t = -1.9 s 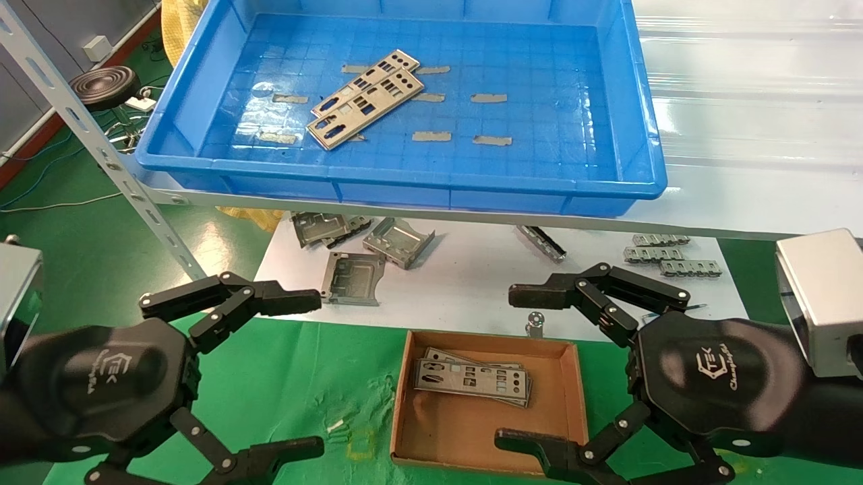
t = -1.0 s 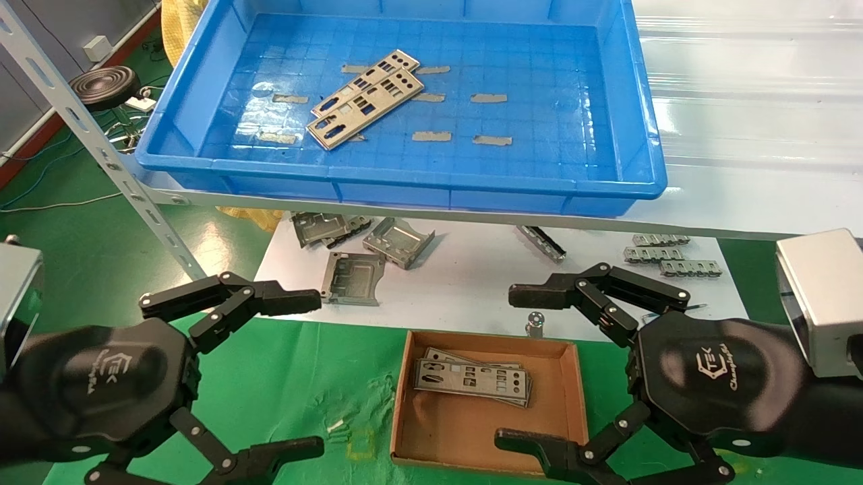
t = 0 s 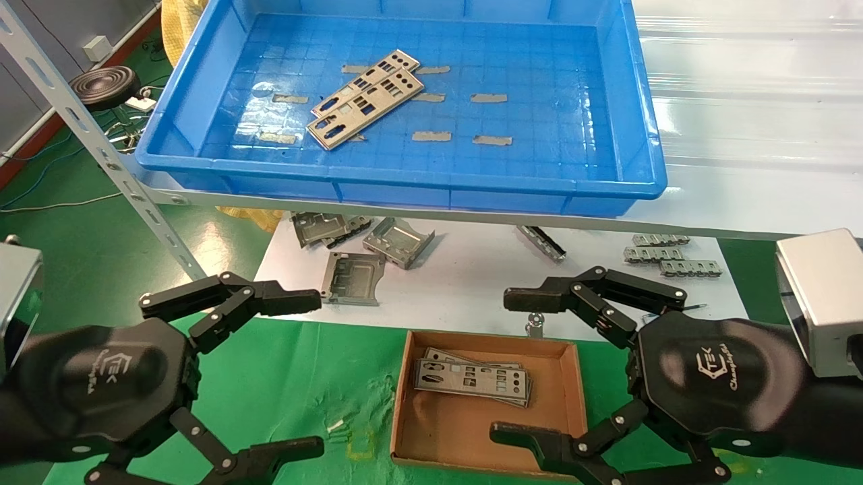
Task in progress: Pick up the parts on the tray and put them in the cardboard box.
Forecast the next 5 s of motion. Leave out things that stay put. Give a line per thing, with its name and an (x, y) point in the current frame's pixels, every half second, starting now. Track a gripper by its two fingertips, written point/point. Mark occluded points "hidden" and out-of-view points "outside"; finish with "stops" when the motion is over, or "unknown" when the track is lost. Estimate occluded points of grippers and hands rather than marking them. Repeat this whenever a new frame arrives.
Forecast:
robot's left gripper: (303, 433)/(303, 316) (303, 433)/(303, 316) (303, 426)/(302, 309) (337, 250)/(319, 164) (397, 98)/(364, 46) (407, 109)/(374, 63) (407, 127)/(375, 83) (406, 132)/(373, 89) (404, 132)/(372, 93) (400, 131)/(377, 103) (394, 127)/(381, 111)
robot's right gripper: (548, 423)/(550, 316) (536, 403)/(539, 329) (529, 377)/(530, 349) (528, 366)/(529, 359) (528, 365)/(528, 360) (528, 365)/(528, 360) (528, 365)/(528, 360) (528, 365)/(528, 360) (528, 370)/(529, 355) (532, 390)/(534, 338) (543, 417)/(546, 320)

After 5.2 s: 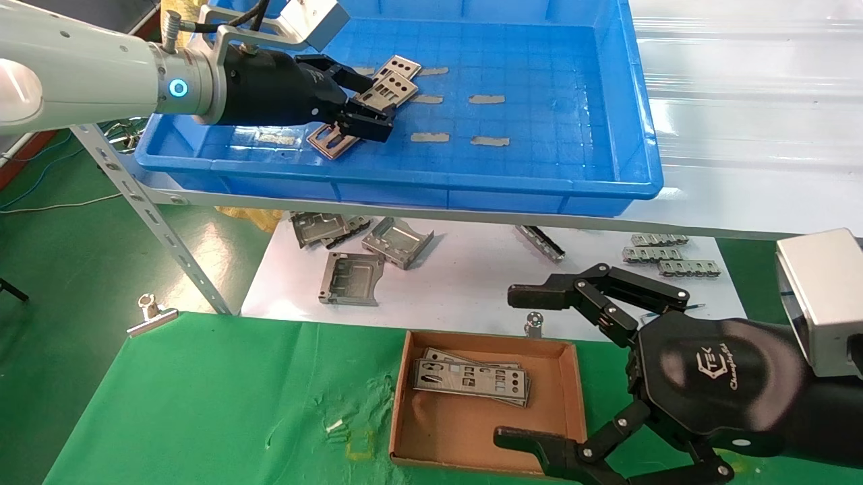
metal I/O shield plate: (363, 116) (355, 86) (372, 92) (402, 145) (460, 366) (477, 414) (476, 393) (477, 407) stops
robot's left gripper: (393, 119)/(381, 104) (392, 80)/(380, 64) (407, 66)/(396, 48) (443, 175)/(440, 150) (486, 384)/(490, 357) (498, 423)/(501, 400) (494, 394)/(497, 368) (507, 398)/(505, 349) (515, 401)/(505, 331) (495, 391)/(482, 317) (448, 375)/(435, 298)

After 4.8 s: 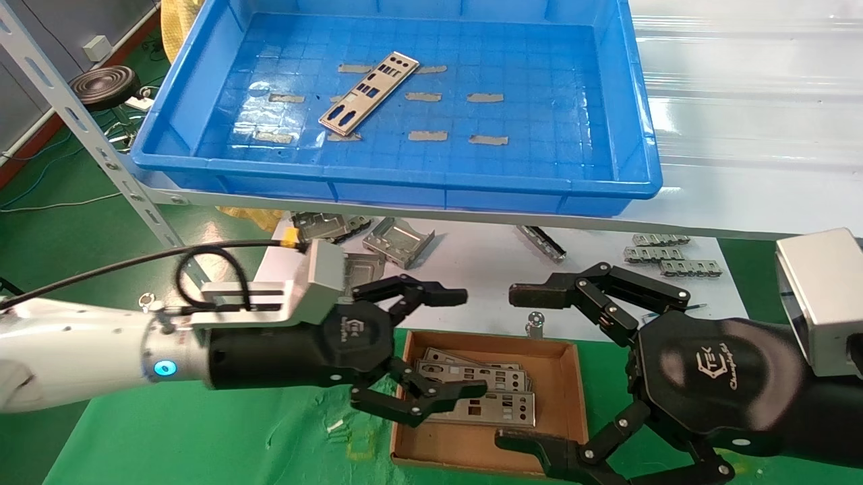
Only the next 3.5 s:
robot's left gripper: (469, 380)/(455, 305) (413, 374)/(401, 292) (348, 394)/(342, 296) (300, 438)/(301, 318) stops

